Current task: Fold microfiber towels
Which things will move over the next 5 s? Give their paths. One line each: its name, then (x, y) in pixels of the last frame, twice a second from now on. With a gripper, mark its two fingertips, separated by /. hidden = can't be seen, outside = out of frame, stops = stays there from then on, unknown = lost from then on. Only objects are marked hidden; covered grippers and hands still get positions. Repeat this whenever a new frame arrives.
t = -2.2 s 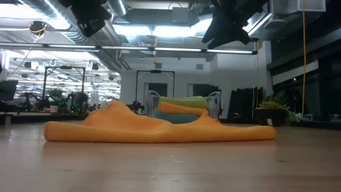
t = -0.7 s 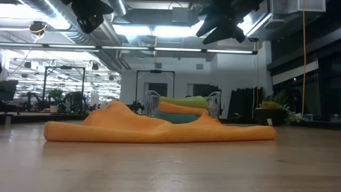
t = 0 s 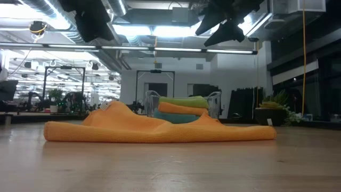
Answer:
orange microfiber towel with white tag: (159, 127) (159, 127) (159, 127) (159, 127) (159, 127) (163, 127) (174, 128) (181, 128) (185, 129) (188, 129) (190, 130)
robot's left gripper: (112, 38)/(108, 22) (114, 47)/(108, 30) (117, 50)/(112, 33) (116, 50)/(112, 33) (101, 74)/(95, 59) (89, 118)/(90, 111) (43, 132)/(42, 125) (125, 92)/(130, 82) (119, 134)/(122, 135) (93, 122)/(95, 123) (126, 71)/(124, 57)
robot's right gripper: (196, 35)/(204, 46) (196, 35)/(203, 45) (196, 35)/(203, 45) (196, 33)/(202, 44) (193, 46)/(199, 58) (192, 112)/(203, 115) (222, 125)/(231, 119) (198, 103)/(206, 106) (212, 134)/(219, 133) (214, 131)/(220, 129) (224, 91)/(222, 96)

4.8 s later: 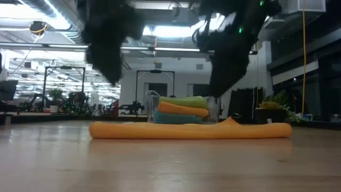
orange microfiber towel with white tag: (190, 130) (190, 130) (189, 131) (183, 135) (177, 140) (178, 140) (179, 140) (179, 139) (172, 137) (168, 137) (168, 137)
robot's left gripper: (112, 89)/(116, 82) (125, 84)/(130, 75) (123, 136)/(133, 133) (125, 146)/(153, 129) (190, 64)/(203, 40) (176, 93)/(171, 82) (185, 104)/(173, 103) (177, 144)/(170, 145) (167, 144)/(184, 139) (204, 81)/(205, 76) (186, 119)/(179, 119)
robot's right gripper: (211, 98)/(216, 101) (220, 87)/(226, 93) (251, 101)/(258, 106) (230, 115)/(239, 115) (236, 34)/(240, 48) outside/(260, 12) outside/(252, 15) outside/(249, 14) outside/(252, 16) outside/(255, 15) outside/(251, 14)

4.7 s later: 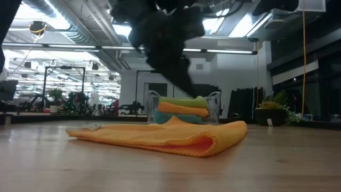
orange microfiber towel with white tag: (168, 137) (168, 137) (167, 136) (166, 136) (166, 136) (167, 136) (190, 134) (184, 134) (180, 134) stops
robot's left gripper: (194, 97)/(191, 94) (183, 133)/(172, 135) (173, 144)/(187, 143) (175, 129)/(196, 127) (174, 107)/(165, 107) (179, 127)/(165, 131) (173, 139)/(176, 142) (171, 103)/(178, 97) (168, 84)/(180, 64) (140, 149)/(154, 156) (141, 149)/(154, 159)
robot's right gripper: outside/(256, 15) outside/(249, 13) outside/(252, 14) outside/(262, 19) outside/(262, 18) outside/(253, 8) outside/(252, 8) outside/(258, 1) (277, 16)/(259, 34) (275, 116)/(247, 114) (283, 162)/(254, 151)

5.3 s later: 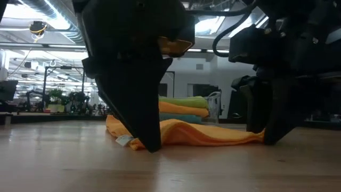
orange microfiber towel with white tag: (181, 133) (176, 133) (188, 128) (202, 121) (205, 124) (202, 134) (204, 140) stops
robot's left gripper: (134, 165)/(141, 176) (136, 174)/(137, 174) (194, 57)/(194, 57) (157, 38)/(157, 38) (148, 85)/(148, 85) (140, 95)/(143, 96) (127, 86)/(131, 87) (103, 27)/(104, 21) (118, 15)/(119, 7) (119, 15)/(120, 7) outside
robot's right gripper: (271, 159)/(254, 152) (259, 155)/(258, 155) (338, 81)/(338, 82) (297, 46)/(297, 46) (251, 107)/(250, 107) (224, 104)/(224, 106) (208, 74)/(209, 84) outside outside (250, 14)/(234, 35) (192, 111)/(192, 115)

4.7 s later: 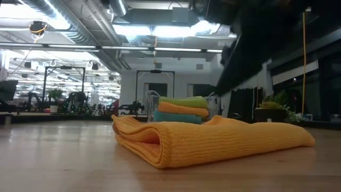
orange microfiber towel with white tag: (204, 140) (205, 142) (207, 144) (218, 137) (218, 137) (218, 137) (218, 137) (218, 137) (219, 137) (209, 134) (195, 130)
robot's left gripper: (105, 6)/outside outside outside outside outside outside outside outside outside stops
robot's right gripper: (225, 86)/(219, 94) (186, 134)/(190, 134) (202, 147)/(188, 145) (160, 56)/(152, 62) (244, 55)/(236, 64) (290, 20)/(281, 27) (279, 38)/(272, 47) (251, 74)/(244, 84) (217, 140)/(214, 137) (206, 141)/(191, 136) (184, 84)/(177, 89)

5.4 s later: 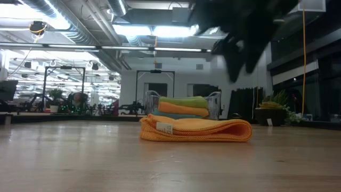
orange microfiber towel with white tag: (195, 130) (195, 130) (195, 130) (195, 130) (195, 130) (195, 130) (196, 130) (194, 130) (195, 131) (210, 113) (226, 85)
robot's left gripper: outside outside (158, 39)/(161, 25) (148, 79)/(145, 78) (123, 58)/(116, 49) (164, 57)/(171, 36) (163, 124)/(162, 130) (159, 144)/(159, 155) (154, 157)/(155, 160) (171, 129)/(171, 129) outside
robot's right gripper: (247, 77)/(232, 85) (291, 34)/(257, 53) (272, 61)/(245, 70) (269, 110)/(240, 108) (260, 103)/(234, 104) (260, 103)/(233, 104) (256, 137)/(231, 130) (247, 160)/(229, 149) (242, 157)/(236, 154) (290, 124)/(289, 125) outside

